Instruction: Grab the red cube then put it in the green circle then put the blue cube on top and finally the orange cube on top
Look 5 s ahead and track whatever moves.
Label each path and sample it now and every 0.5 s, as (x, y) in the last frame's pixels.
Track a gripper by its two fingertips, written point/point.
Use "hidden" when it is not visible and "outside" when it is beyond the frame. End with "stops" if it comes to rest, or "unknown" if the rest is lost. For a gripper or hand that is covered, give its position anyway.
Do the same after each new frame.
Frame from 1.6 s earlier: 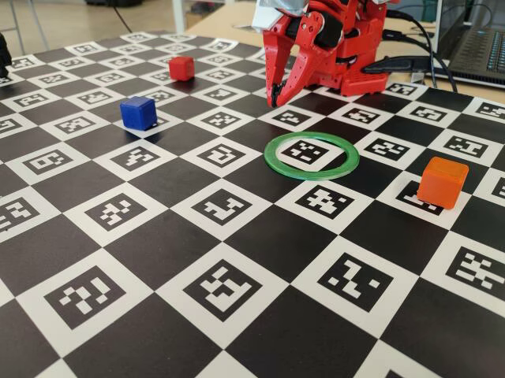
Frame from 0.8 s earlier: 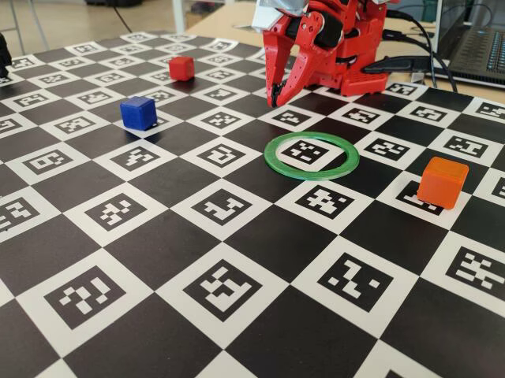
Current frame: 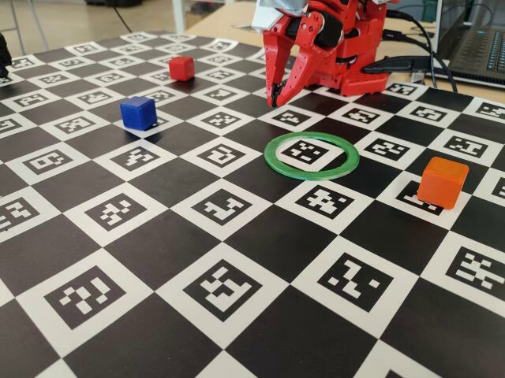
red robot gripper: (279, 106)/(271, 106) (281, 106)/(273, 107) (283, 106)/(275, 108) outside outside outside outside (163, 60)/(196, 50) (164, 77)/(195, 66) (164, 79)/(194, 68) (166, 80)/(190, 68)

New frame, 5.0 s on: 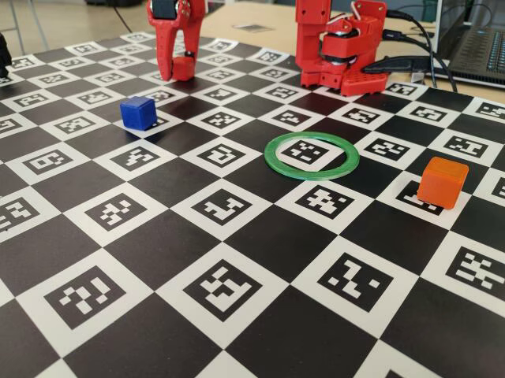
red cube: (182, 68) (184, 68) (186, 68) (182, 51) hidden (235, 4) (287, 46) (291, 102) (302, 121) (306, 129) (310, 137)
red robot gripper: (166, 80)/(190, 68) (172, 80)/(191, 68) (177, 80)/(191, 68) (175, 62)/(189, 51) outside (214, 13)/(245, 3) (267, 64)/(297, 42) (273, 122)/(303, 98) (287, 140)/(314, 116) (291, 148)/(316, 125) (296, 155)/(320, 132)

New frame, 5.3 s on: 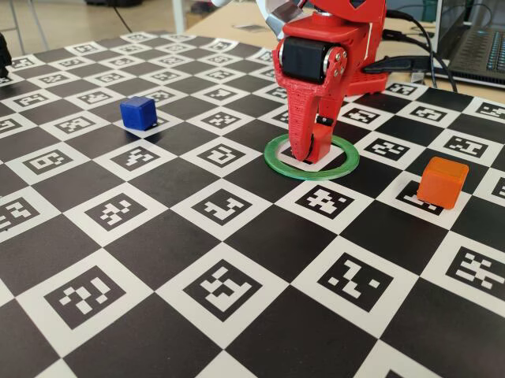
red robot gripper: (301, 161)/(322, 138) (306, 164)/(327, 140) (297, 168)/(326, 138) (256, 83)/(295, 66) (156, 54)/(208, 42) (101, 93)/(163, 77) (98, 116)/(156, 98) (105, 126)/(159, 106) (110, 134)/(159, 112) (110, 137)/(154, 114) (119, 134)/(154, 114)

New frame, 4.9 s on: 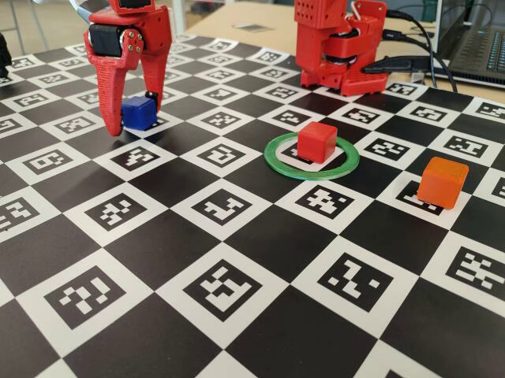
blue cube: (138, 113) (144, 112) (153, 68) (212, 47) (271, 26) (318, 33) (332, 74) (322, 96) (316, 103) (316, 108) (319, 111)
red robot gripper: (116, 135)/(154, 114) (132, 128)/(154, 113) (138, 87)/(163, 68) (194, 66)/(222, 46) (250, 45)/(282, 24) (296, 53)/(329, 31) (310, 96)/(341, 71) (303, 117)/(330, 92) (299, 124)/(324, 100) (299, 128)/(324, 104) (302, 132)/(327, 107)

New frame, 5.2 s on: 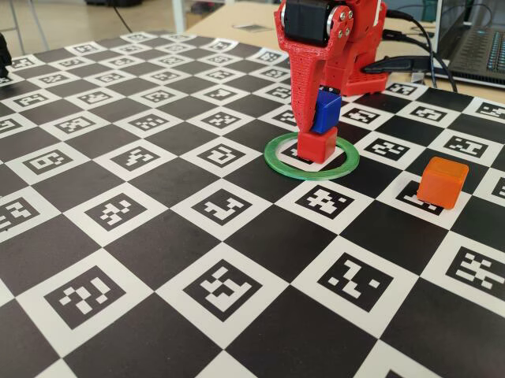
red robot gripper: (305, 132)/(330, 108) (305, 135)/(330, 111) (301, 140)/(331, 113) (322, 121)/(357, 97) (342, 103)/(383, 80) (414, 114)/(444, 89) (460, 140)/(485, 111) (447, 189)/(471, 154) (425, 215)/(455, 172) (416, 218)/(449, 173) (417, 213)/(449, 173)

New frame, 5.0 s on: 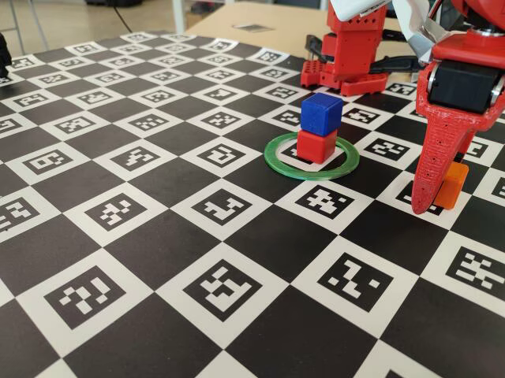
orange cube: (443, 183) (447, 178) (438, 129) (359, 42) (315, 15) (323, 31) (331, 48) (331, 60) (327, 71) (324, 80) (324, 83)
red robot gripper: (417, 213)/(449, 173) (426, 202)/(451, 170) (416, 152)/(443, 123) (335, 62)/(368, 37) (291, 32)/(325, 10) (299, 50)/(332, 26) (307, 67)/(340, 43) (308, 80)/(340, 56) (305, 90)/(336, 66) (302, 98)/(332, 75) (301, 101)/(331, 78)

